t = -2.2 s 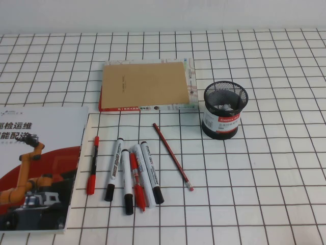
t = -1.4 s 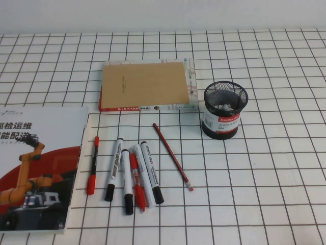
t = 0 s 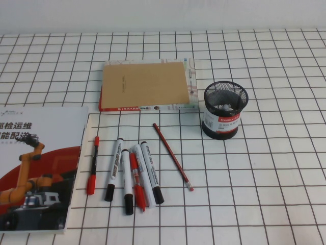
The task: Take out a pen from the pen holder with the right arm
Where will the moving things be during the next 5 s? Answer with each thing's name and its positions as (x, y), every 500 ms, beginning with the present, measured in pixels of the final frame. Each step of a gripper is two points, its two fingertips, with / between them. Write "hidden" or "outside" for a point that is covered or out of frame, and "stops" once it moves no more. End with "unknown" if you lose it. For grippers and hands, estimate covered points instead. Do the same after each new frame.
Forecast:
black robot gripper: outside outside outside (229, 117)/(233, 114) (250, 118)/(273, 111) (238, 119)/(264, 111) (216, 121)/(240, 112) (214, 110)/(235, 103) (219, 105)/(235, 100) (222, 99)/(235, 95) (220, 94)/(234, 90)

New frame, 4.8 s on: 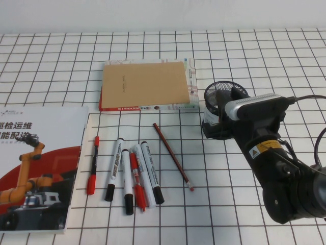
silver-gray pen: hidden hidden hidden hidden hidden (226, 82) (232, 143) (214, 169) (180, 162) (163, 158) (162, 158)
black robot gripper: (220, 91)/(234, 88) (221, 97)/(235, 94) (221, 100)/(234, 98) (223, 101)/(232, 98) (231, 86)/(240, 82) (240, 67)/(251, 61) (241, 116)/(250, 113) (217, 139)/(225, 138) (177, 135)/(185, 133) (156, 132)/(165, 130) (154, 131)/(164, 129)

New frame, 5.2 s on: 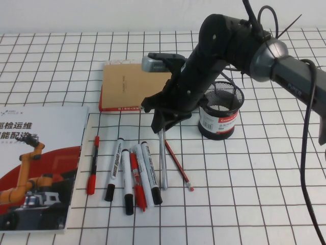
silver-gray pen: (164, 158) (173, 160) (166, 173) (169, 168) (163, 170) (159, 172) stops
black robot gripper: (155, 131)/(165, 129) (162, 134)/(173, 131) (155, 145)/(165, 142) (152, 145)/(163, 142) (155, 127)/(167, 122) (190, 128)/(202, 124) (260, 174)/(272, 175) (313, 214)/(324, 219) outside outside outside

